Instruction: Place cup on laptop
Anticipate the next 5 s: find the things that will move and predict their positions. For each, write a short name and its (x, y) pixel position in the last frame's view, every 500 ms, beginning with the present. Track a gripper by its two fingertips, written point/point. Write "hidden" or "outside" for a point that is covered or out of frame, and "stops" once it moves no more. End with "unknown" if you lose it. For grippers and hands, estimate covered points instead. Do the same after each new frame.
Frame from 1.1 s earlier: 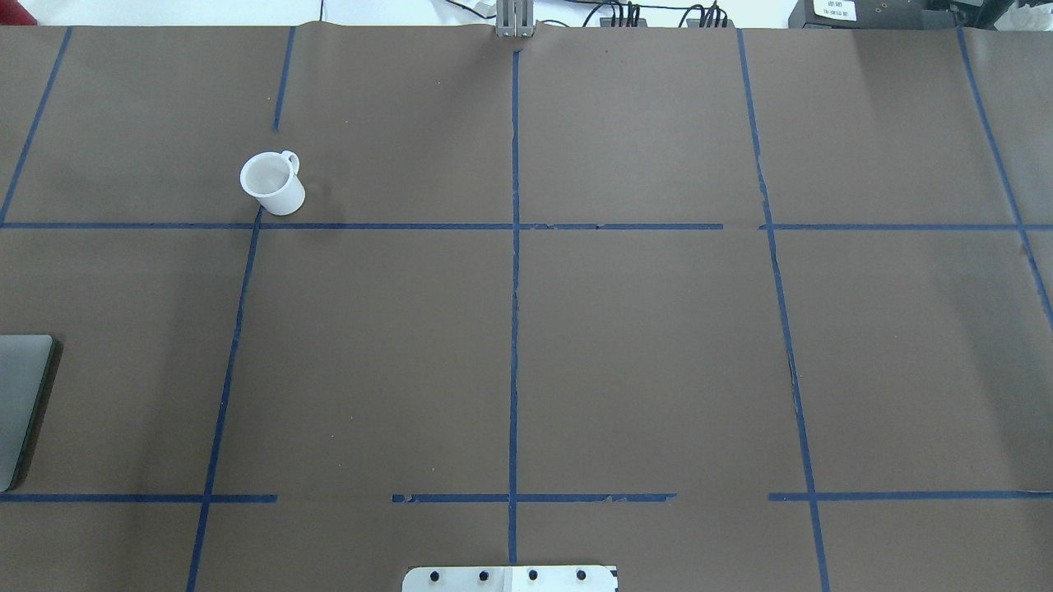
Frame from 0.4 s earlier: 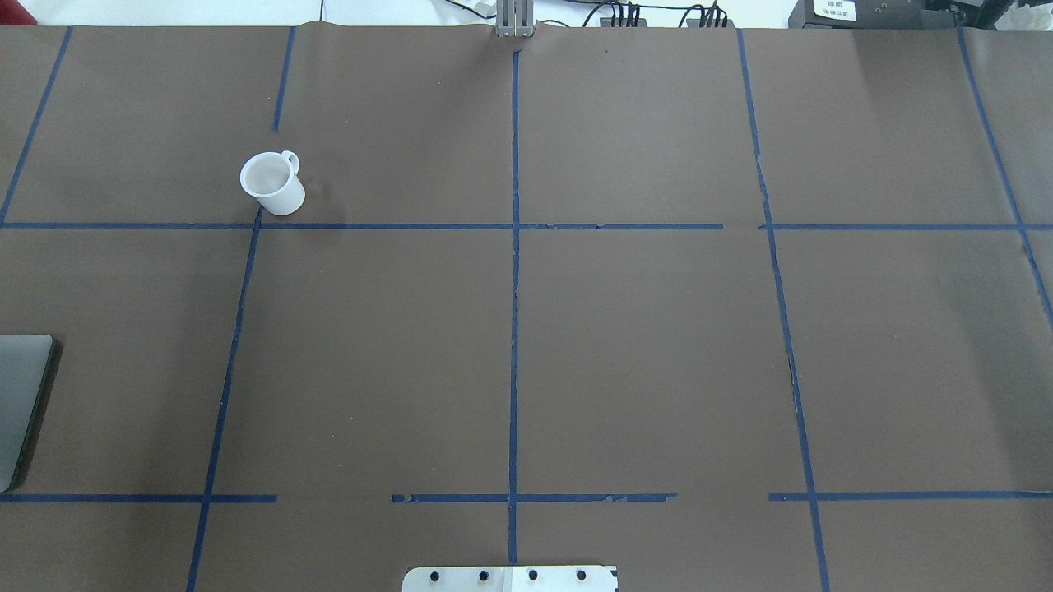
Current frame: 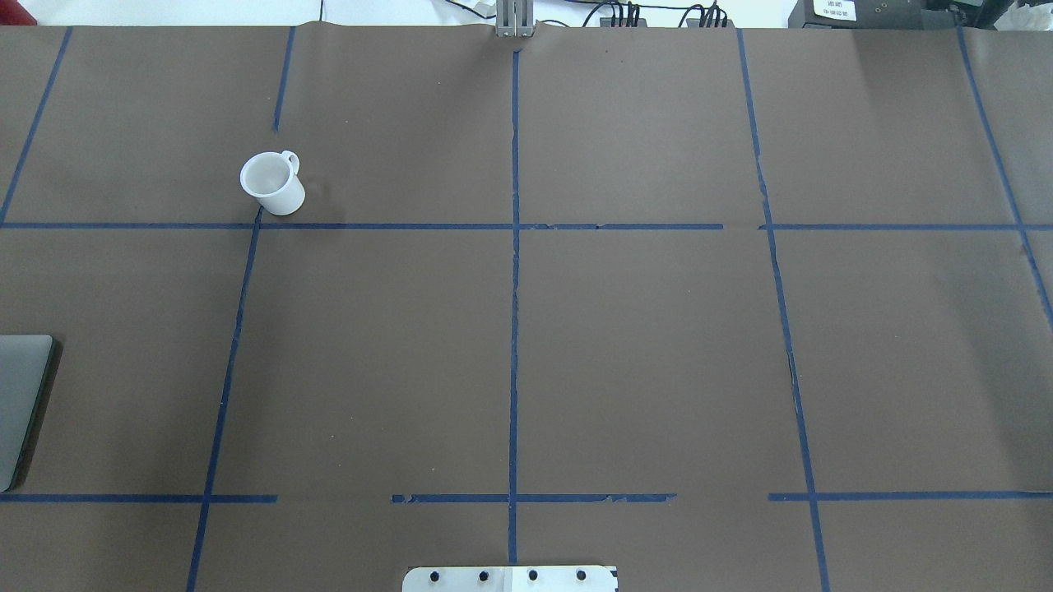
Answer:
white cup with handle: (273, 183) (273, 183) (273, 183) (273, 183) (273, 183) (274, 185) (276, 187) (236, 164) (188, 141) hidden hidden
robot's left gripper: outside outside (111, 114)/(160, 137) (222, 115)/(273, 127) (275, 147)/(324, 156) (279, 166)/(324, 176) (297, 172)/(308, 175) (268, 143)/(277, 144) (158, 127)/(168, 128) (20, 225)/(31, 226) outside

